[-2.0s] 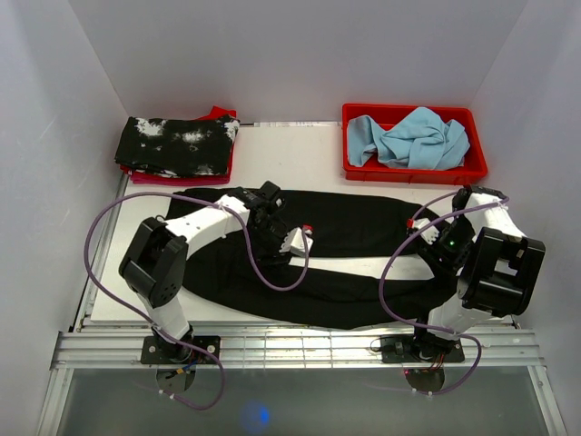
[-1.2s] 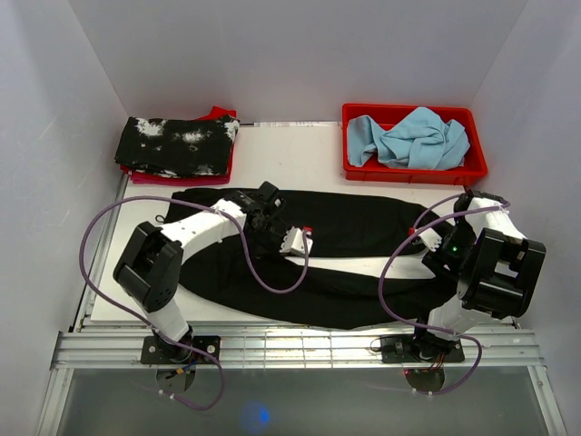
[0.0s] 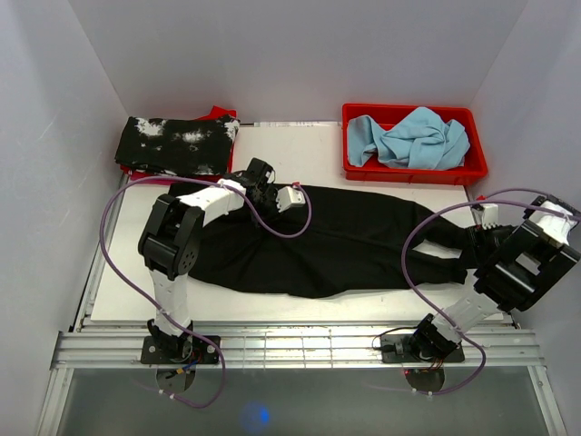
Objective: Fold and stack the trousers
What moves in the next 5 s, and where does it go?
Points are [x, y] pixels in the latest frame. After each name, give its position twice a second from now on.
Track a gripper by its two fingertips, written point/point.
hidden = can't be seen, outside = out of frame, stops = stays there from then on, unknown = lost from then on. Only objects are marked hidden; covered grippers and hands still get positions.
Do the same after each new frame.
robot's left gripper: [270, 220]/[271, 228] [268, 221]/[271, 231] [269, 215]/[274, 231] [259, 223]/[263, 240] [240, 259]/[243, 269] [231, 253]/[233, 256] [232, 253]/[234, 257] [270, 207]/[275, 221] [270, 233]/[271, 235] [244, 216]/[244, 216] [247, 216]/[248, 217]
robot's right gripper: [456, 267]/[470, 264] [448, 281]/[460, 266] [463, 268]/[463, 268] [472, 283]/[472, 283] [465, 246]/[465, 246] [449, 251]/[449, 251] [450, 257]/[450, 257] [449, 269]/[449, 269] [452, 265]/[452, 265] [460, 275]/[460, 275] [446, 251]/[446, 250]

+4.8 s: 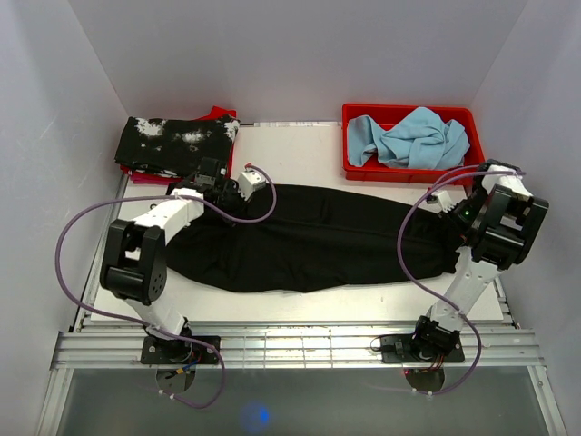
black trousers: [300, 237] [298, 236] [298, 236] [298, 236] [300, 237] [302, 239] [302, 242] [301, 247] [300, 253] stops
robot's left gripper: [247, 219]/[247, 219] [239, 198]/[251, 210] [232, 202]/[247, 212] [258, 215]/[267, 230] [319, 279]/[318, 292] [304, 255]/[306, 265] [199, 234]/[207, 239] [180, 282]/[186, 286] [167, 242]/[182, 252] [186, 206]/[198, 212] [189, 235]/[194, 237]
robot's right gripper: [449, 253]/[449, 253] [443, 250]/[458, 241] [439, 267]/[456, 266] [436, 257]/[436, 257] [448, 256]/[448, 256] [462, 275]/[462, 275] [466, 292]/[466, 292] [466, 291]/[466, 291] [461, 269]/[479, 261] [433, 216]/[444, 211] [435, 247]/[438, 245]

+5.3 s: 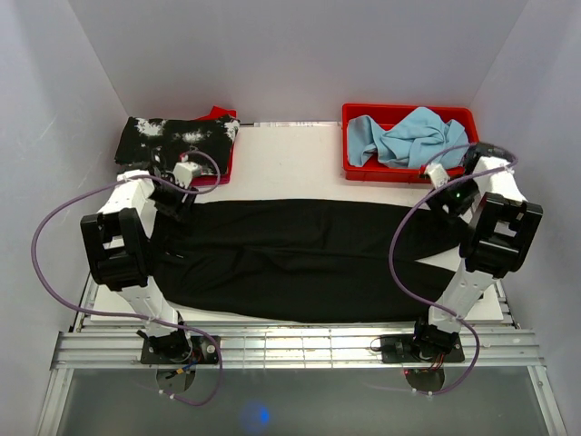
robot's left gripper: [178, 213]/[191, 221] [179, 178]/[193, 188] [184, 178]/[195, 186] [188, 192]/[195, 201] [188, 201]/[192, 208] [189, 193]/[189, 193] [167, 161]/[167, 161] [164, 198]/[164, 198] [169, 231]/[169, 231] [158, 190]/[158, 190] [148, 230]/[148, 230]
robot's right gripper: [439, 228]/[450, 216] [439, 207]/[449, 194] [432, 221]/[438, 210] [434, 217]/[434, 217] [436, 214]/[436, 214] [441, 186]/[441, 186] [450, 136]/[450, 136] [470, 166]/[470, 166] [454, 220]/[454, 220] [460, 186]/[460, 186] [452, 238]/[452, 238]

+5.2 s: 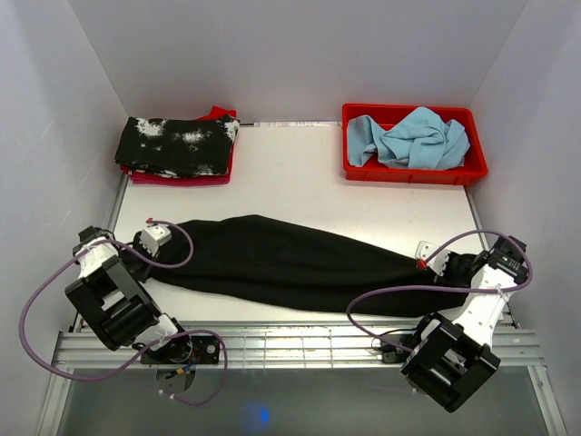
black trousers: [297, 266] [297, 265] [297, 263] [295, 263] [294, 263] [294, 263] [291, 256] [285, 244] stops
robot's left gripper: [162, 268]/[162, 268] [158, 269]/[158, 269] [154, 261]/[157, 264] [135, 219]/[153, 239] [199, 236]/[209, 252] [194, 243]/[208, 250] [190, 243]/[205, 243] [185, 244]/[201, 240] [178, 240]/[200, 241] stops
robot's right gripper: [440, 268]/[440, 268] [441, 269]/[441, 269] [436, 257]/[436, 257] [443, 301]/[449, 272] [479, 229]/[486, 199] [411, 274]/[413, 261] [414, 262]/[416, 253] [399, 224]/[404, 213] [440, 193]/[460, 194] [429, 206]/[439, 210] [424, 213]/[436, 217]

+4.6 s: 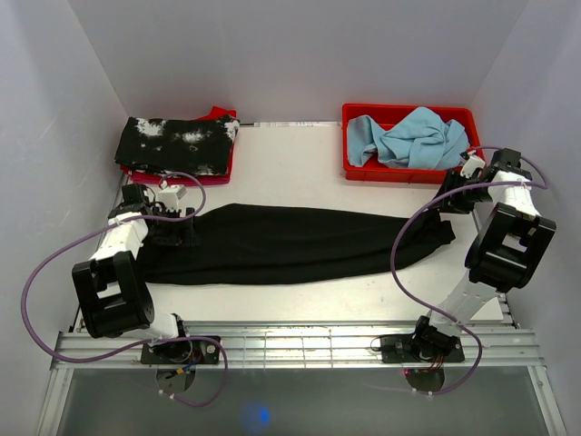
black trousers: [285, 244] [285, 244] [285, 244] [285, 244] [285, 244] [285, 244] [287, 244] [292, 243] [296, 243] stops
robot's left gripper: [179, 241]/[200, 242] [179, 241]/[201, 243] [178, 243]/[200, 244] [179, 248]/[200, 249] [179, 248]/[200, 249] [179, 249]/[200, 250] [179, 249]/[200, 250] [179, 250]/[200, 251] [183, 242]/[201, 247] [199, 247]/[206, 260] [214, 259]/[218, 271]
robot's right gripper: [429, 207]/[439, 210] [424, 216]/[432, 219] [437, 204]/[437, 204] [442, 235]/[447, 232] [440, 231]/[455, 230] [432, 232]/[439, 236] [439, 234]/[439, 234] [447, 224]/[447, 224] [457, 217]/[457, 217] [449, 226]/[449, 226] [450, 226]/[450, 226]

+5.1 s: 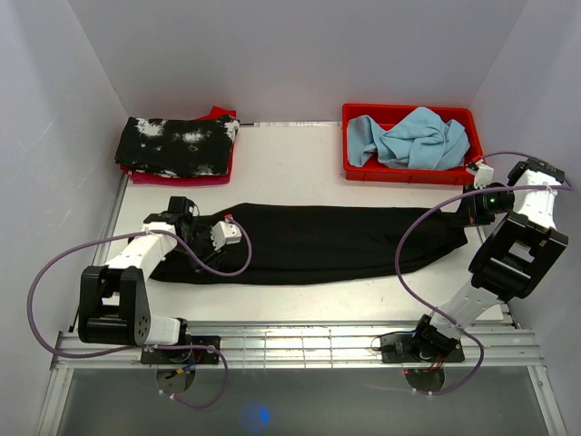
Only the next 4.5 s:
robot's left gripper: [215, 261]/[218, 270] [213, 256]/[213, 256] [209, 282]/[209, 282] [209, 267]/[215, 283] [213, 222]/[228, 237] [225, 198]/[240, 204] [234, 209]/[242, 215] [241, 213]/[241, 213] [245, 246]/[245, 246] [243, 261]/[243, 261]
robot's right gripper: [450, 226]/[450, 226] [455, 215]/[455, 215] [457, 226]/[457, 226] [453, 235]/[460, 235] [445, 201]/[453, 198] [394, 245]/[396, 243] [378, 208]/[393, 194] [359, 171]/[378, 154] [326, 182]/[329, 179] [302, 213]/[302, 213]

